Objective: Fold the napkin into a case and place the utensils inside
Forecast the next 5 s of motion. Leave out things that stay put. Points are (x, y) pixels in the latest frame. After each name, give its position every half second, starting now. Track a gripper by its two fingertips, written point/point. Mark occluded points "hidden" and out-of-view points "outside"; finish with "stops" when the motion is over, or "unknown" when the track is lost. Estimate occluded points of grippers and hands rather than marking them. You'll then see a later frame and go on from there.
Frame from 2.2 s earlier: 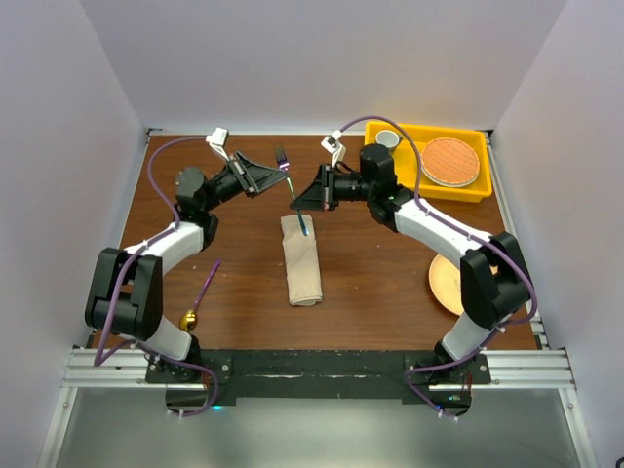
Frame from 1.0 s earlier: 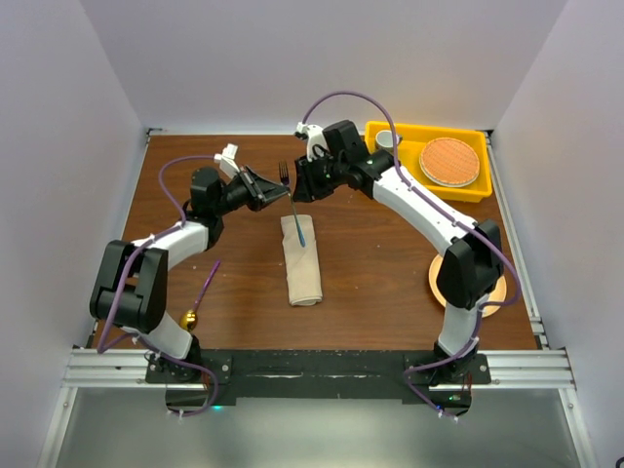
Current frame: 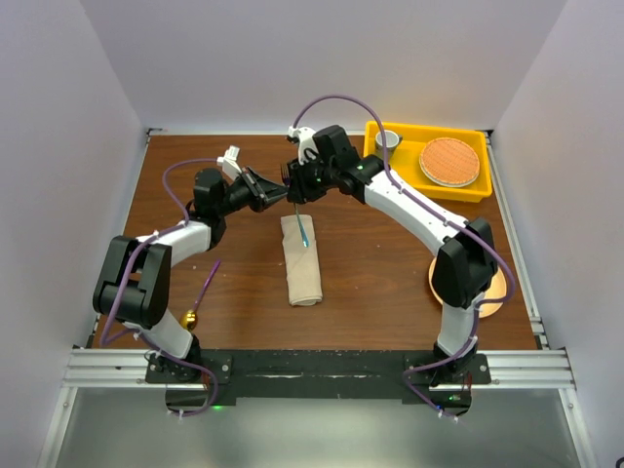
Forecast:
iridescent fork: (295, 204) (296, 203) (299, 200) (302, 199) (303, 203) (304, 208) (305, 215) (305, 219) (305, 220) stops
robot's left gripper: (291, 190)/(291, 190) (291, 189)/(291, 189) (291, 189)/(291, 188) (255, 195)/(265, 182) (260, 205)/(266, 198) (261, 205)/(266, 199) (261, 209)/(265, 203) (273, 226)/(281, 218) (283, 234)/(292, 228) (290, 230)/(291, 230) (290, 229)/(290, 228)
robot's right gripper: (289, 199)/(295, 195) (292, 200)/(296, 198) (293, 197)/(293, 197) (302, 191)/(302, 191) (304, 202)/(304, 202) (302, 201)/(302, 201) (303, 215)/(303, 215) (302, 216)/(303, 216) (302, 216)/(302, 216) (304, 219)/(304, 219) (305, 223)/(305, 223)

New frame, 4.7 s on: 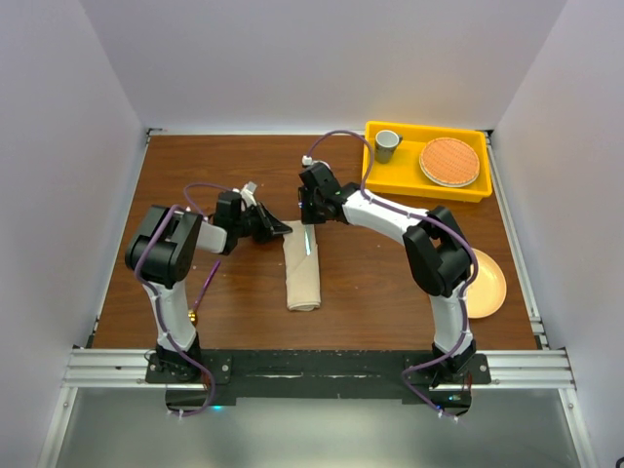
iridescent fork: (305, 220) (306, 226) (307, 242) (308, 246) stops
robot's right gripper: (304, 220)/(304, 220) (305, 226)/(305, 226) (306, 240)/(306, 240) (304, 240)/(309, 240) (298, 223)/(310, 222) (296, 210)/(305, 209) (301, 210)/(305, 209) (304, 215)/(306, 215) (307, 219)/(308, 219) (302, 223)/(312, 221) (297, 212)/(308, 210)

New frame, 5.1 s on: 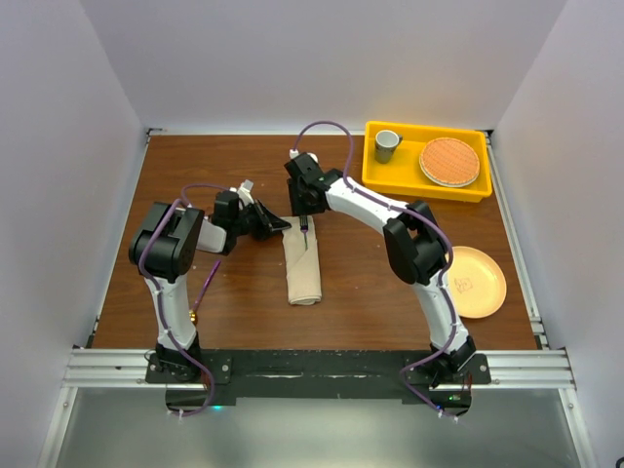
robot's left gripper: (289, 225)/(289, 225) (289, 225)/(289, 225) (289, 225)/(289, 225) (289, 225)/(290, 225) (290, 225)/(290, 225) (290, 225)/(290, 225) (290, 225)/(290, 225) (290, 225)/(290, 225) (282, 218)/(289, 211) (158, 203)/(175, 204) (157, 256)/(169, 257)
robot's right gripper: (297, 213)/(309, 211) (298, 214)/(309, 212) (301, 216)/(308, 215) (303, 217)/(309, 216) (304, 218)/(310, 217) (304, 215)/(310, 214) (304, 216)/(310, 215) (304, 224)/(314, 223) (294, 214)/(318, 210) (270, 216)/(286, 191) (225, 293)/(210, 272)

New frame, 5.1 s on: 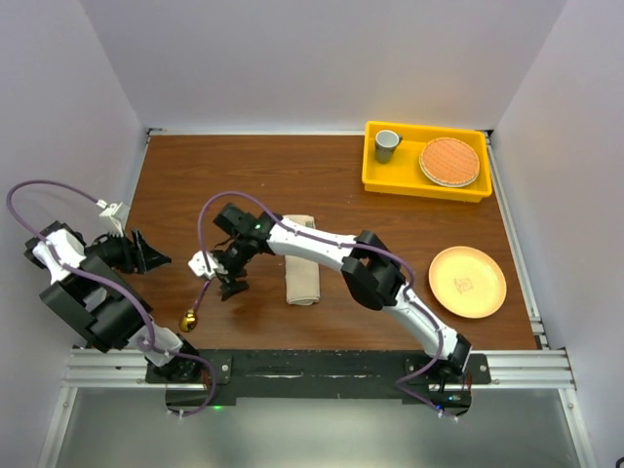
purple and gold spoon: (201, 297) (201, 297) (210, 300) (222, 297) (235, 262) (249, 170) (258, 149) (259, 148) (260, 150) (262, 154) (270, 174)
robot's left gripper: (157, 256)/(170, 258) (152, 257)/(166, 259) (146, 258)/(160, 259) (145, 253)/(159, 255) (156, 238)/(173, 241) (192, 170)/(206, 173) (239, 144)/(244, 142) (250, 135)/(253, 133) (254, 135)/(255, 134) (256, 138)/(256, 138) (286, 158)/(286, 158)
robot's right gripper: (223, 299)/(207, 280) (206, 302)/(195, 287) (207, 306)/(204, 301) (224, 301)/(224, 301) (230, 259)/(230, 259) (248, 152)/(248, 152) (255, 152)/(255, 152) (257, 147)/(257, 147) (258, 150)/(258, 150) (262, 150)/(265, 154) (310, 163)/(327, 162)

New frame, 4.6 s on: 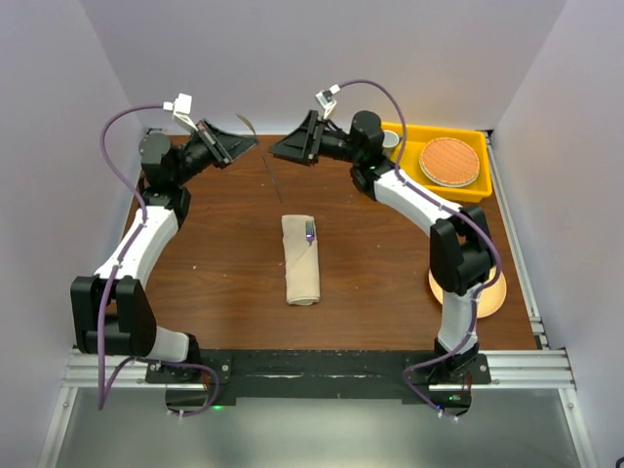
purple and gold spoon: (262, 155) (273, 179) (283, 204) (292, 221) (297, 226) (295, 234) (293, 239) (292, 242) (292, 249) (292, 255) (293, 259)
robot's left gripper: (257, 139)/(257, 139) (290, 171)/(290, 171) (286, 200)/(286, 200) (290, 206)/(290, 206) (295, 220)/(295, 220) (292, 235)/(292, 235) (293, 237)/(293, 237) (292, 238)/(292, 238) (292, 247)/(292, 247) (292, 251)/(293, 251) (285, 236)/(300, 235)
robot's right gripper: (271, 148)/(275, 153) (315, 177)/(332, 176) (332, 228)/(338, 228) (327, 245)/(331, 245) (323, 250)/(327, 250) (315, 254)/(320, 253) (312, 252)/(314, 252) (307, 252)/(308, 252) (306, 251)/(307, 251) stops

